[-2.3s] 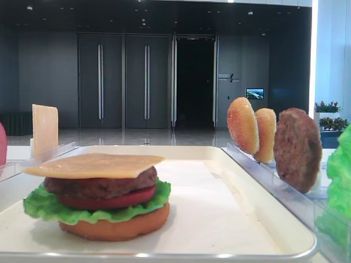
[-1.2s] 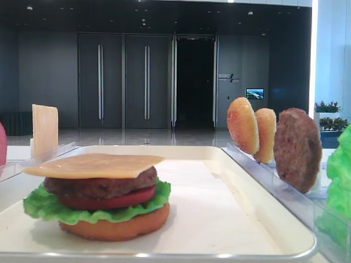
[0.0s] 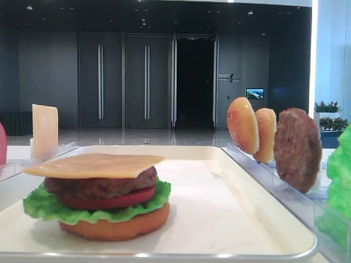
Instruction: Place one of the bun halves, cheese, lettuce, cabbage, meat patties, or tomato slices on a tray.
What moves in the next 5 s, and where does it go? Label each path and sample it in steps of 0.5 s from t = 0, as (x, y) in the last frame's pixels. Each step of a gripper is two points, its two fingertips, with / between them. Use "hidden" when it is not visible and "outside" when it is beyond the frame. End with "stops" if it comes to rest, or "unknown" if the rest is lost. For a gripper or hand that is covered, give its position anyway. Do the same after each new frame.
robot's right gripper: outside outside outside outside (332, 72)/outside (278, 71)/(307, 77) (208, 60)/(236, 69) (211, 68)/(237, 76) (216, 85)/(242, 91) (226, 88)/(252, 92) (226, 107)/(252, 110)

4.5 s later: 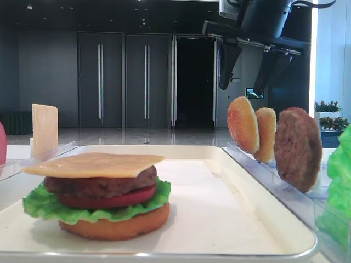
sesame top bun: (243, 125) (243, 125) (242, 113) (238, 83) (235, 53) (183, 29) (105, 18) (69, 64) (69, 105) (82, 121) (89, 132)
robot's right gripper: (227, 88)/(253, 92) (225, 108)/(251, 111) (230, 114)/(244, 116) (232, 108)/(245, 110) (232, 47)/(247, 52) outside/(230, 16) outside (73, 13)/(86, 45) (85, 76)/(97, 103) (91, 76)/(102, 103) (95, 86)/(108, 114)

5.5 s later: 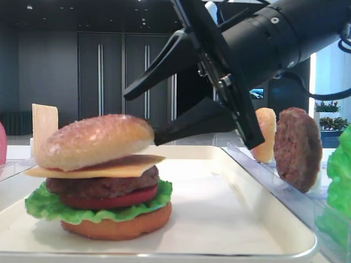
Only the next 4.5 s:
robot's right gripper: (130, 101)/(151, 135) (185, 88)/(214, 121) (312, 62)/(343, 80) outside outside outside outside outside stops

